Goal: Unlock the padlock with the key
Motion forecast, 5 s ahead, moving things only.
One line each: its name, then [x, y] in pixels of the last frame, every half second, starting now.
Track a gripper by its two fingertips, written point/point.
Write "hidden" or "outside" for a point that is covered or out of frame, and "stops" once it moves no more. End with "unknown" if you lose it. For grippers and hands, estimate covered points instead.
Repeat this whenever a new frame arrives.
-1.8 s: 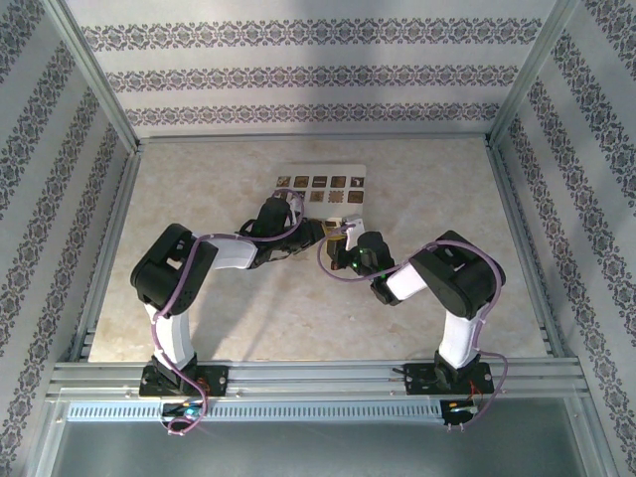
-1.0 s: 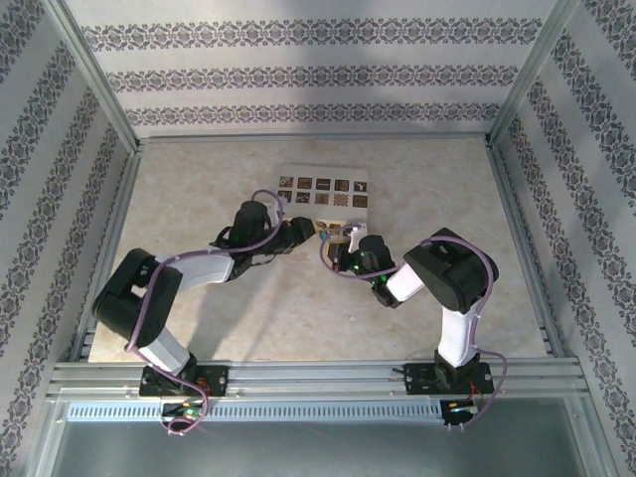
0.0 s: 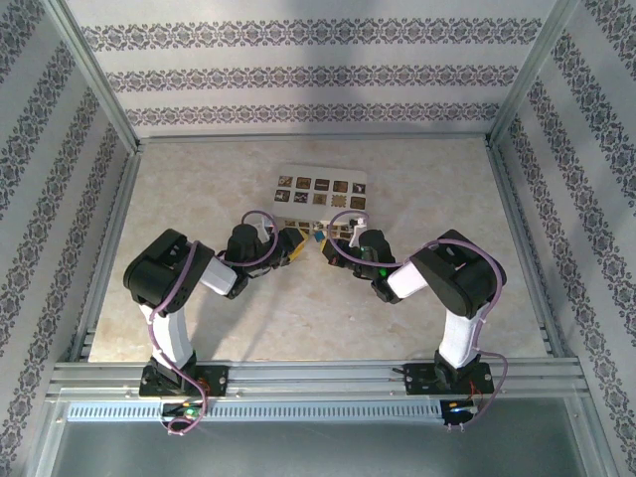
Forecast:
robot's left gripper: [302, 244]/[306, 237] [307, 237]/[309, 230] [313, 238]/[315, 232] [314, 236]/[316, 231] [314, 231]/[314, 230] [314, 232]/[314, 231] [310, 233]/[310, 232] [314, 235]/[315, 235] stops
robot's right gripper: [323, 244]/[323, 244] [323, 242]/[323, 243] [320, 241]/[320, 241] [318, 240]/[318, 241] [319, 236]/[322, 239] [333, 229]/[345, 224] [336, 256]/[354, 225] [333, 261]/[336, 232] [328, 254]/[329, 239] [324, 248]/[326, 237] [323, 244]/[324, 240]

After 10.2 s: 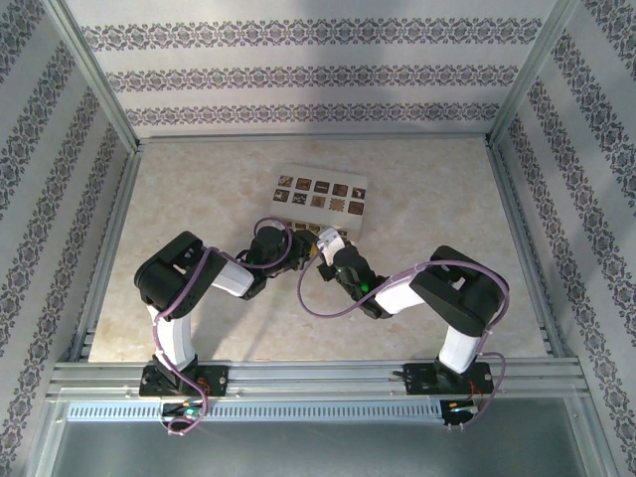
small metal key: hidden [322, 242] [330, 242] [334, 244] [336, 246] [326, 251] stops
robot's left gripper: [317, 240]/[318, 237] [308, 236]/[314, 224] [251, 223]/[264, 210] [223, 224]/[242, 212] [214, 223]/[234, 211] [208, 224]/[231, 210] [218, 217]/[244, 200] [238, 203]/[265, 190] [268, 204]/[289, 192] [269, 215]/[289, 204] [260, 233]/[280, 222]
robot's right gripper: [323, 244]/[323, 244] [326, 247]/[326, 246] [333, 244]/[334, 244] [336, 244]/[336, 244] [340, 246]/[340, 246] [338, 248]/[343, 252] [346, 231]/[367, 239] [358, 231]/[379, 242] [345, 237]/[365, 250] [338, 222]/[356, 236] [335, 211]/[352, 221]

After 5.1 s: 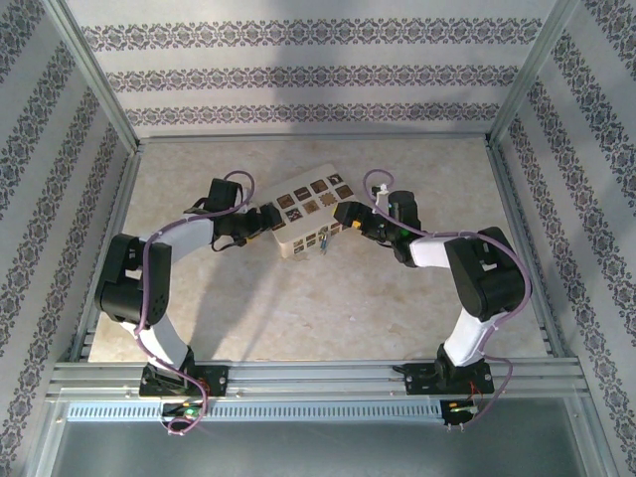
robot's left gripper: [259, 234]/[280, 223] [255, 217]/[274, 207] [286, 227]/[297, 220] stops
robot's right gripper: [334, 210]/[351, 219] [341, 229]/[353, 234] [327, 241]/[338, 244] [322, 234]/[331, 237] [319, 230]/[328, 233] [319, 232]/[325, 234] [321, 234]/[325, 236] [323, 237]/[324, 237] [323, 237]/[325, 238] [323, 233]/[325, 235] [326, 233]/[326, 233]

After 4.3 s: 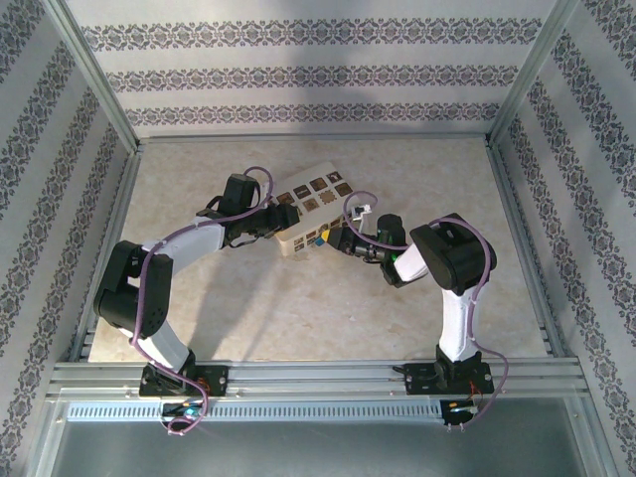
small blue padlock: [320, 240] [322, 237] [325, 235] [328, 233] [338, 229] [348, 226] [355, 241] [357, 272] [350, 297] [343, 303] [341, 303]
small metal key: [314, 246] [317, 244] [319, 241] [323, 238] [331, 236] [341, 234] [349, 250] [353, 282] [347, 307] [341, 314] [340, 314]
robot's left gripper: [289, 225]/[299, 220] [289, 225]/[299, 220] [288, 225]/[299, 220] [288, 225]/[299, 220] [284, 224]/[298, 218] [248, 200]/[270, 196] [202, 205]/[234, 201] [184, 206]/[218, 199] stops
robot's right gripper: [323, 235]/[325, 236] [325, 233]/[325, 233] [327, 232]/[327, 232] [333, 225]/[333, 225] [344, 224]/[344, 224] [353, 219]/[353, 219] [359, 227]/[359, 227] [363, 265]/[363, 265] [349, 293]/[349, 293] [343, 296]/[343, 296] [340, 297]/[340, 297]

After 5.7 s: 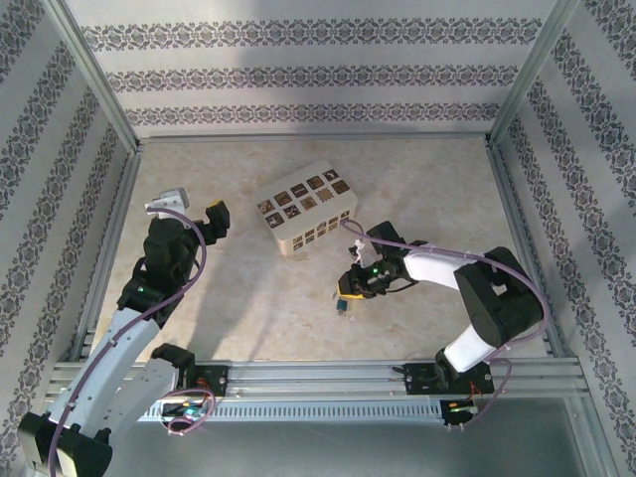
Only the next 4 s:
robot's left gripper: [178, 210]/[216, 202] [169, 214]/[207, 204] [152, 228]/[191, 214] [148, 236]/[187, 225] [151, 245]/[189, 236] [166, 242]/[203, 237] [186, 229]/[221, 229] [183, 221]/[217, 220] [183, 221]/[218, 219]
robot's right gripper: [339, 293]/[345, 295] [352, 257]/[371, 257] [391, 212]/[425, 208] [419, 216]/[455, 217] [416, 214]/[450, 214] [410, 218]/[442, 218] stops

